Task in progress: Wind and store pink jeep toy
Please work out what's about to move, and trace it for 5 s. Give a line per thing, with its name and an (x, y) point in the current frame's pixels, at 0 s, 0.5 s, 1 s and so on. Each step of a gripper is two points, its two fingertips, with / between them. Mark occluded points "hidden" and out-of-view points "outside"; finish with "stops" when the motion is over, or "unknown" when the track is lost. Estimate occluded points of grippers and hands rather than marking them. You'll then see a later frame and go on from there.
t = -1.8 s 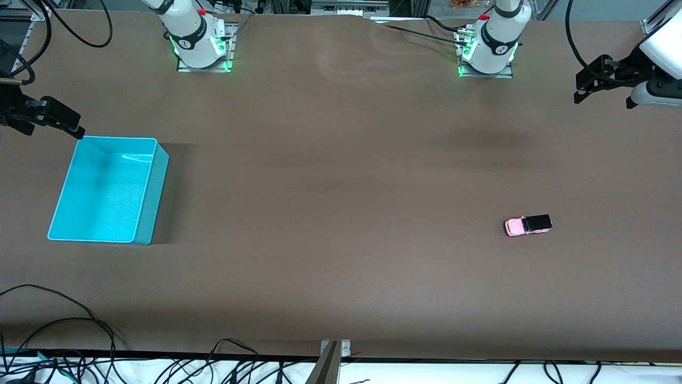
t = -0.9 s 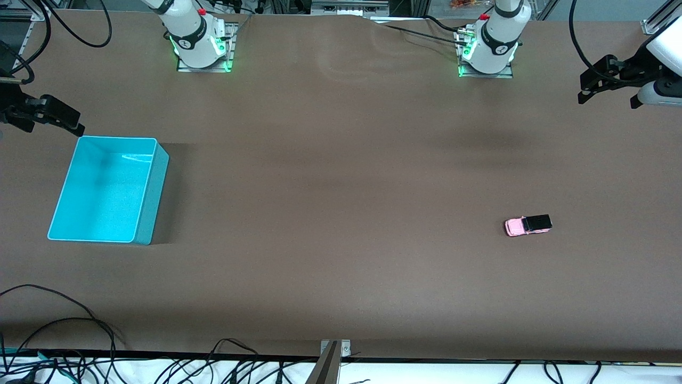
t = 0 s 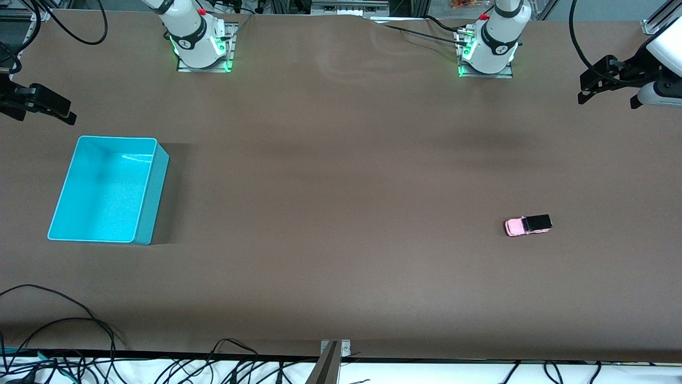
robot's left gripper: (582, 99)/(630, 103) (585, 100)/(632, 104) (587, 104)/(635, 107) (563, 137)/(605, 140) (540, 166)/(576, 167) (524, 191)/(556, 192) (516, 199)/(545, 210) (529, 199)/(546, 224) (533, 203)/(542, 230) (532, 208)/(540, 234) (531, 216)/(536, 231)

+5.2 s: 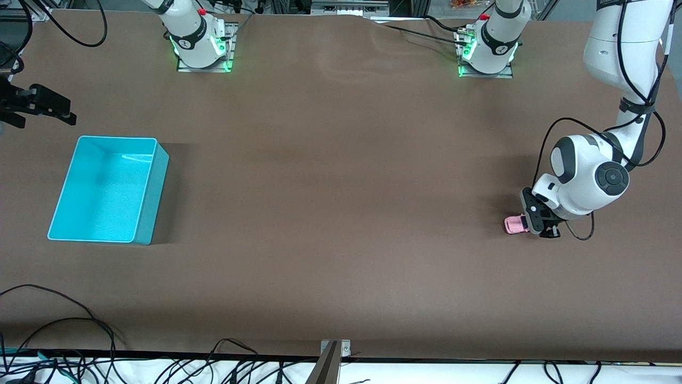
pink toy jeep: (527, 223) (514, 215) (509, 213) (513, 214) (525, 214) (544, 214) (560, 213) (565, 211) (550, 209) (504, 205) (437, 200)
robot's left gripper: (530, 215)/(535, 229) (518, 207)/(519, 222) (513, 206)/(513, 221) (514, 206)/(515, 221) (529, 208)/(530, 222) (549, 208)/(551, 222) (572, 204)/(574, 218) (575, 203)/(577, 217) (586, 201)/(589, 231) (634, 192)/(643, 227) (646, 204)/(665, 241)

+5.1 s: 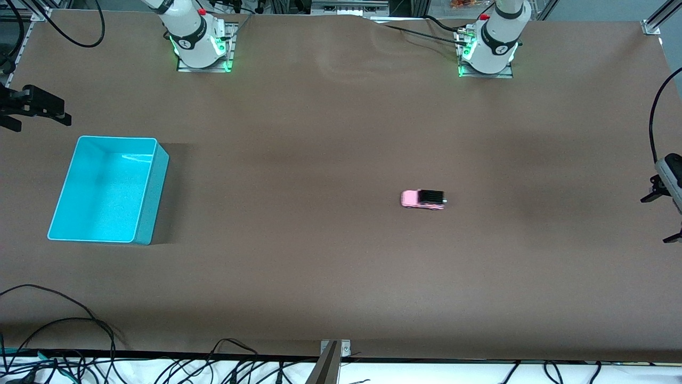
pink toy jeep: (423, 199) (344, 192) (272, 186) (207, 180) (183, 178) stops
robot's left gripper: (647, 202)/(669, 239) (644, 182)/(680, 215) (621, 146)/(664, 173) (602, 119)/(649, 130) (604, 110)/(652, 118) (600, 109)/(646, 118) (602, 112)/(648, 118) (597, 117)/(642, 123) stops
robot's right gripper: (22, 127)/(68, 121) (20, 128)/(65, 123) (25, 131)/(70, 126) (36, 140)/(79, 134) (72, 162)/(110, 153) (107, 174)/(141, 162) (130, 187)/(161, 169) (151, 186)/(175, 165) (168, 184)/(189, 163) (174, 187)/(192, 165) (181, 187)/(192, 170)

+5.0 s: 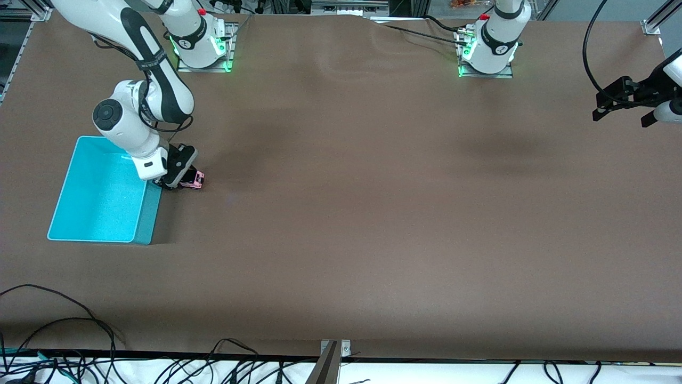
pink toy jeep: (183, 178) (179, 177) (152, 162) (110, 155) (117, 169) (121, 172) (123, 175) stops
robot's right gripper: (181, 187)/(192, 170) (176, 185)/(185, 172) (147, 170)/(156, 155) (106, 163)/(115, 147) (114, 177)/(121, 162) (118, 180)/(124, 165) (121, 182)/(127, 168) (122, 183)/(127, 169) (120, 187)/(130, 166) (118, 187)/(134, 161) (112, 186)/(135, 161)

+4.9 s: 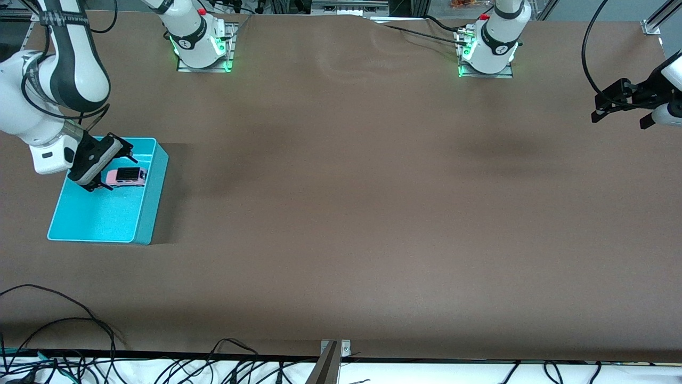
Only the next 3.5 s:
robot's right gripper: (111, 187)/(134, 162) (104, 179)/(131, 155) (98, 175)/(132, 156) (90, 157)/(130, 148) (67, 140)/(111, 134) (49, 121)/(95, 119) (37, 118)/(83, 117) (44, 111)/(88, 115)

